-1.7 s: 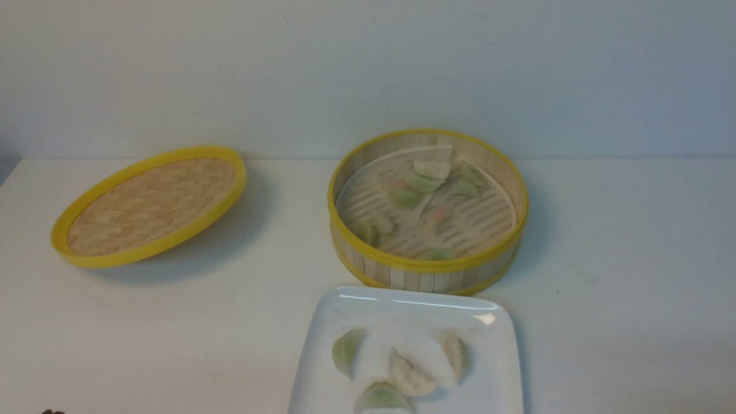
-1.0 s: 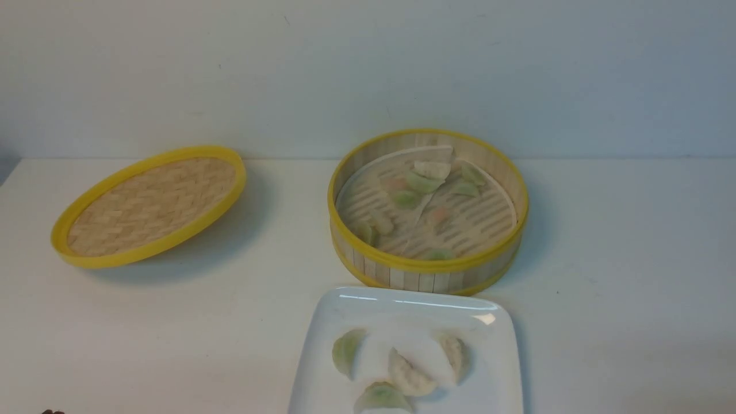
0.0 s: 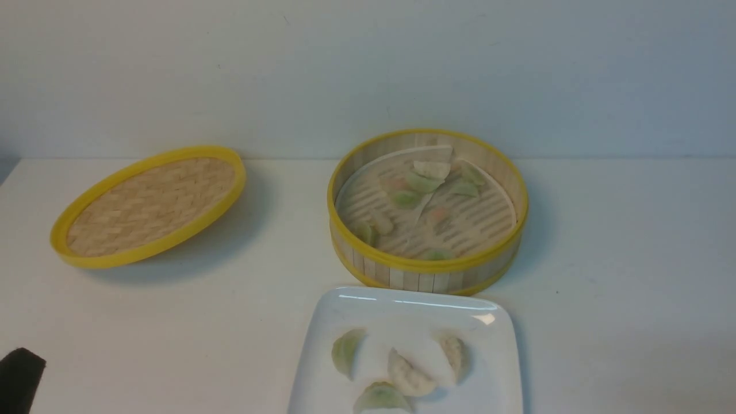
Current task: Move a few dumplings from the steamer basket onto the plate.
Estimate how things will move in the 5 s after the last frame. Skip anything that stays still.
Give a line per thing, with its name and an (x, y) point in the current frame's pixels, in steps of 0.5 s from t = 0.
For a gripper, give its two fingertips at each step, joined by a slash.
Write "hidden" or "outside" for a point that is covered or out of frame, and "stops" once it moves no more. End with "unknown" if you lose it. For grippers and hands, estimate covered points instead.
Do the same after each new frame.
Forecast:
pale pinkish dumpling: (382, 222) (382, 222) (382, 222) (382, 222) (382, 222) hidden hidden hidden (406, 308) (410, 330) (410, 338)
robot's left gripper: (36, 362)/(36, 362) outside (227, 184)/(227, 184) (352, 190)/(352, 190) (371, 195)/(383, 202) (367, 211)/(396, 231) (371, 191)/(393, 206) (355, 153)/(383, 168) (395, 303)/(418, 323) (395, 324)/(419, 343) (404, 267)/(423, 278)

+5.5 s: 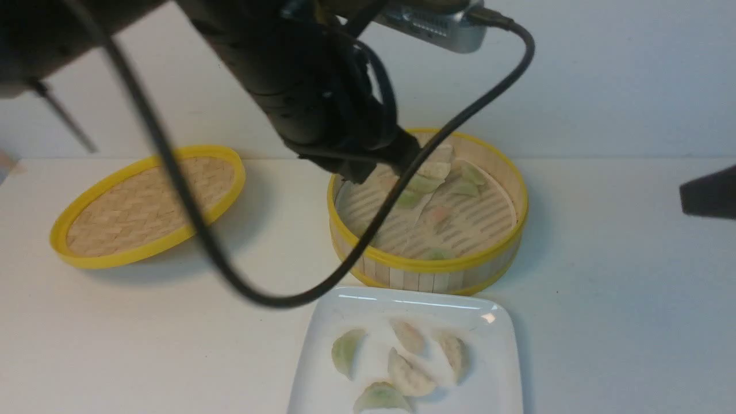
robot's left gripper: (363, 172)/(363, 172) (230, 277)/(230, 277) (126, 322)/(126, 322) outside outside outside outside outside outside outside outside
robot's right gripper: (689, 206)/(689, 206) (508, 177)/(514, 174) (422, 207)/(456, 188) (426, 216)/(447, 206) (456, 165)/(481, 153) (464, 348)/(487, 327) outside/(472, 399) (428, 361)/(466, 322) (426, 203)/(462, 180) (411, 265)/(444, 246) (432, 260)/(434, 258)

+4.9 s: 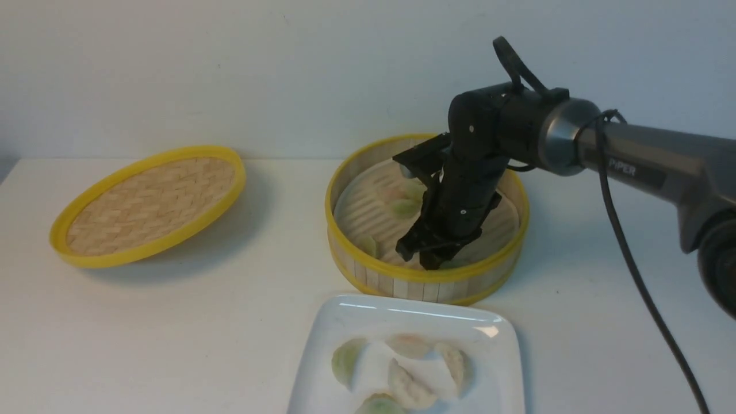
green dumpling: (449, 265) (451, 265) (452, 264) (453, 263) (453, 264) (457, 267) (457, 267) (461, 266) (463, 262) (462, 260) (464, 183)
robot's right gripper: (428, 268)/(440, 260) (427, 202)/(427, 202) (429, 248)/(461, 232) (426, 273)/(465, 258) (431, 270)/(459, 262) (438, 238)/(438, 238) (449, 238)/(459, 235) (445, 266)/(481, 253) (442, 268)/(478, 257) (450, 246)/(454, 245) (452, 153)/(453, 153)

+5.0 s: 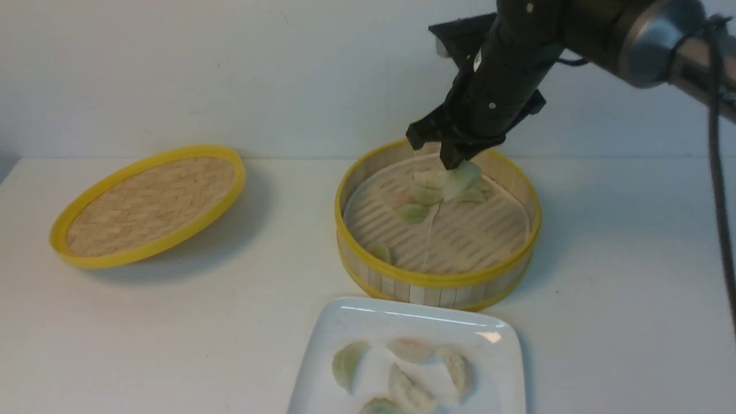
green dumpling: (461, 181) (502, 222) (516, 305) (514, 337) (495, 378) (478, 405) hidden hidden (493, 409) (490, 406) (476, 398)
robot's right gripper: (450, 161)/(452, 161) (494, 187)/(496, 186) (508, 279)/(509, 279) (514, 311)/(516, 311) (498, 339)/(499, 338) (470, 377)/(471, 376) (460, 387)/(479, 379) (455, 384)/(485, 369) (522, 384)/(522, 384) outside outside

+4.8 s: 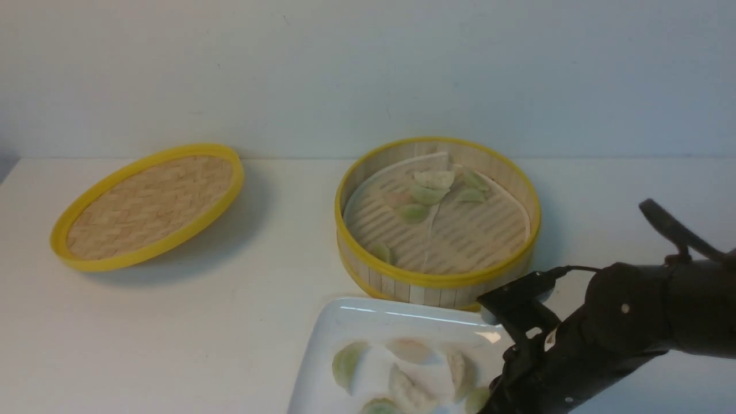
green dumpling: (482, 401) (465, 391) stops
robot's left gripper: outside outside outside (26, 77)/(26, 77) (183, 204)/(183, 204) outside (381, 406)/(381, 406) (250, 327)/(250, 327) (250, 318)/(250, 318) (250, 318)/(250, 318) (93, 350)/(93, 350)
robot's right gripper: outside (464, 408)/(464, 408) (564, 291)/(564, 291) outside outside outside outside outside outside stops

